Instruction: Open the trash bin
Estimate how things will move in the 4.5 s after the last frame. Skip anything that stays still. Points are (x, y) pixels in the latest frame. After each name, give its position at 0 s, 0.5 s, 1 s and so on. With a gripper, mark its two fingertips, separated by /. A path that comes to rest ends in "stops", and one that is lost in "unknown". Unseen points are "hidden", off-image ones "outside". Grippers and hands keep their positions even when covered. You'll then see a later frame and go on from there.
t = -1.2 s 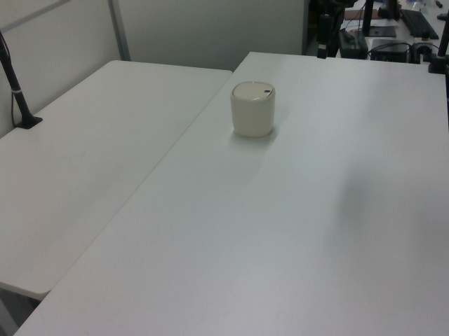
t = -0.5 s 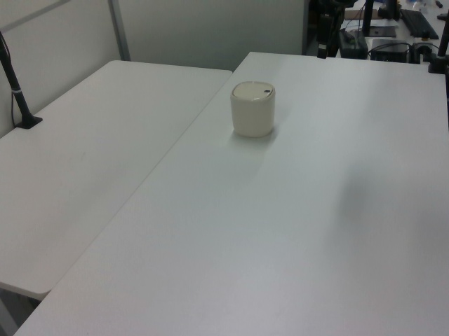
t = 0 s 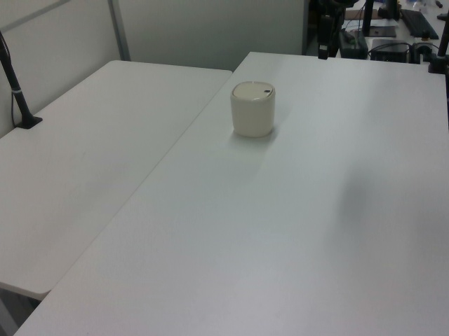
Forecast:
cream trash bin lid: (251, 90) (251, 90) (251, 90) (251, 90) (251, 90) (251, 90) (250, 89) (243, 79) (239, 73) (239, 73)
gripper: (332, 46)/(322, 58) (326, 47)/(323, 61) (306, 55)/(303, 61) (277, 62)/(277, 62) (265, 74)/(265, 74) (261, 90)/(261, 90) (261, 91)/(261, 91) (261, 68)/(260, 68) (284, 43)/(281, 43) (333, 35)/(316, 39)

